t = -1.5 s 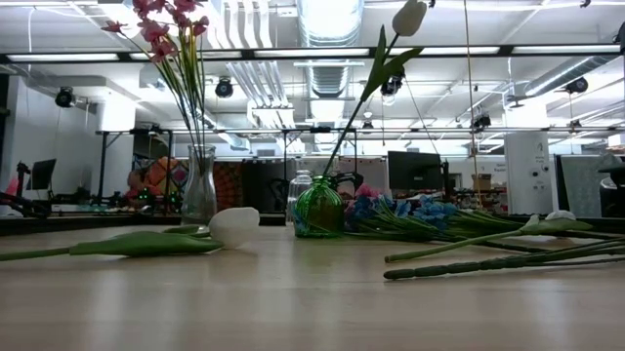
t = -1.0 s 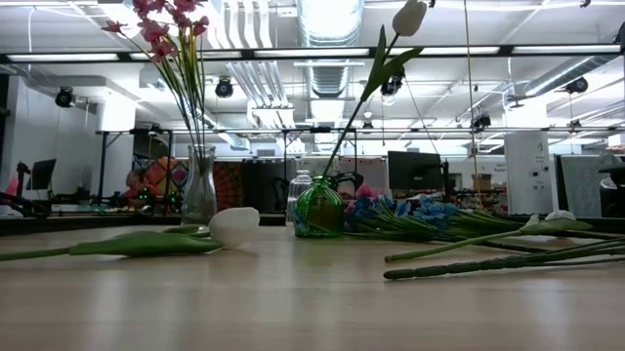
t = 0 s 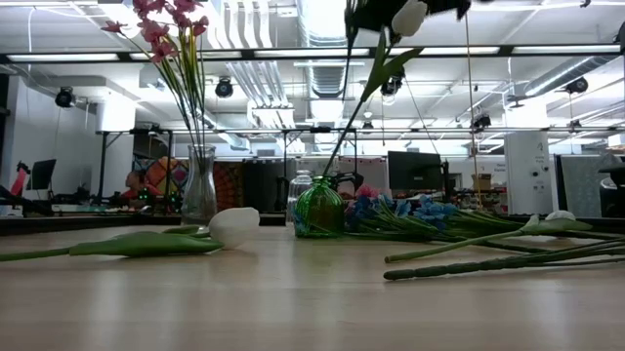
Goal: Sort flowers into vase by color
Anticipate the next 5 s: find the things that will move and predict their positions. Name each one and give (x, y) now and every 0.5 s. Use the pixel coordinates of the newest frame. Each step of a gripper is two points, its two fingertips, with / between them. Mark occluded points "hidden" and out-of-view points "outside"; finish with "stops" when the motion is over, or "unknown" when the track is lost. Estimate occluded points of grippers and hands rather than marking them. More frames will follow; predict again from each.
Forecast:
blue flower bunch: (352, 16) (341, 35) (331, 55) (321, 74) (320, 78) (321, 79) (321, 82) (319, 94) (318, 111) (316, 128) (319, 134)
robot's right gripper: (341, 21)/(342, 22) (332, 58)/(333, 59) (319, 77)/(319, 78) (314, 84)/(315, 85) (314, 88)/(314, 88) (314, 88)/(315, 89) (314, 88)/(315, 89) (313, 90)/(316, 95) (319, 91)/(325, 101) (323, 91)/(332, 103) (326, 88)/(336, 101)

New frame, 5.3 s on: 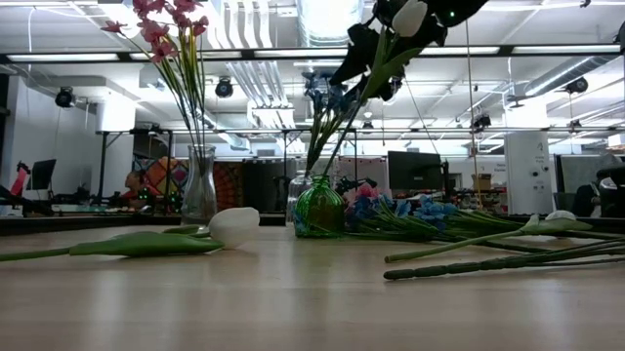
white tulip: (137, 239) (137, 239) (137, 239) (137, 239) (142, 232) (148, 224) (155, 216) hidden hidden hidden (83, 5)
robot's left gripper: outside outside outside (47, 162)/outside (44, 248)/(15, 250) (39, 276)/(18, 288) (25, 257)/(25, 258) (61, 98)/(61, 98) outside outside outside
robot's right gripper: (331, 81)/(342, 96) (342, 78)/(353, 92) (351, 56)/(361, 72) (366, 15)/(374, 35) outside/(371, 22) outside/(370, 13) outside outside outside outside outside

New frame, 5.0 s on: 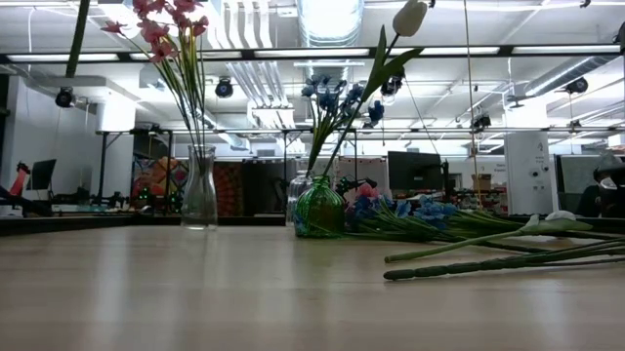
white tulip: (83, 5) (104, 5) (171, 8) (178, 8) (178, 8) (188, 10) (203, 14) (276, 20) (302, 28) (309, 36) (319, 48)
robot's left gripper: outside outside outside outside outside outside outside (242, 13)/outside (236, 56)/(224, 37) (232, 71)/(220, 53) (231, 74)/(219, 56)
robot's right gripper: outside outside outside outside outside outside outside outside outside (302, 6)/(303, 7) (319, 33)/(320, 34)

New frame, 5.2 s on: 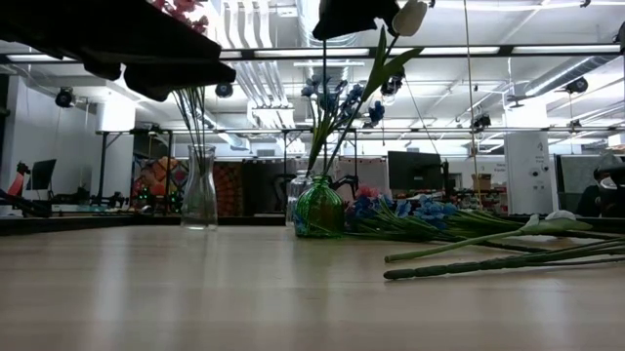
white tulip: (324, 56) (322, 55) (322, 55) (323, 63) (323, 64) (323, 65) (321, 64) (322, 69) (321, 69) (315, 66) (317, 67)
white tulip: (363, 102) (363, 102) (363, 102) (355, 107) stops

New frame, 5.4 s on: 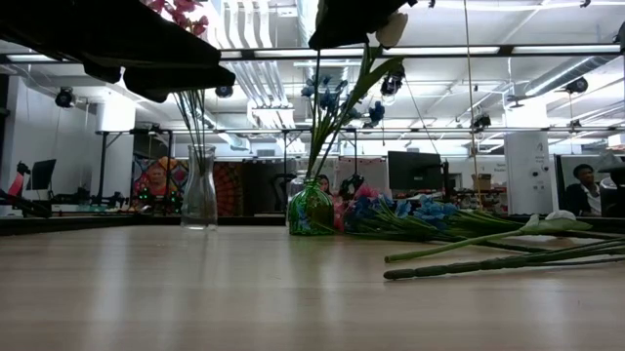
white tulip: (317, 68) (318, 74) (321, 105) (331, 111) (335, 107) stops
robot's left gripper: (230, 78)/(219, 62) (231, 78)/(219, 62) (230, 78)/(219, 62) (231, 78)/(219, 62) (231, 78)/(219, 62) (231, 78)/(219, 62) (230, 78)/(219, 62) (233, 69)/(223, 45) (270, 25)/outside (352, 72)/(371, 34) (374, 93)/(400, 66)
robot's right gripper: (313, 46)/(314, 47) (312, 46)/(315, 47) (309, 44)/(318, 48) (306, 33)/(322, 42) (302, 13)/(323, 26) outside/(323, 4) outside outside outside outside outside

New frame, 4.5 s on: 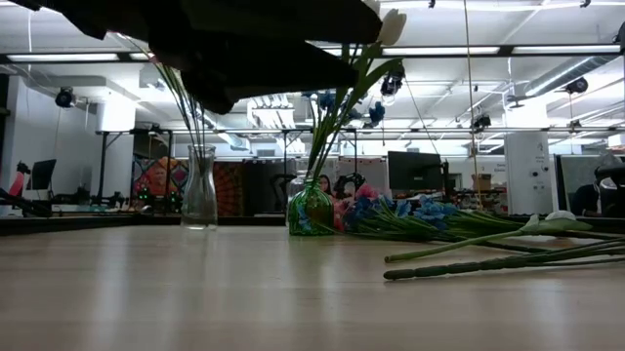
white tulip: (506, 234) (506, 234) (506, 234) (506, 234) (506, 234) (518, 222) (524, 170) (513, 114) hidden hidden hidden
robot's left gripper: (352, 72)/(371, 34) (374, 93)/(400, 66) (439, 184)/(472, 183) (431, 220)/(459, 223) (449, 239)/(479, 245) (446, 243)/(447, 243) (426, 178)/(426, 178) (304, 94)/(304, 94) outside outside outside

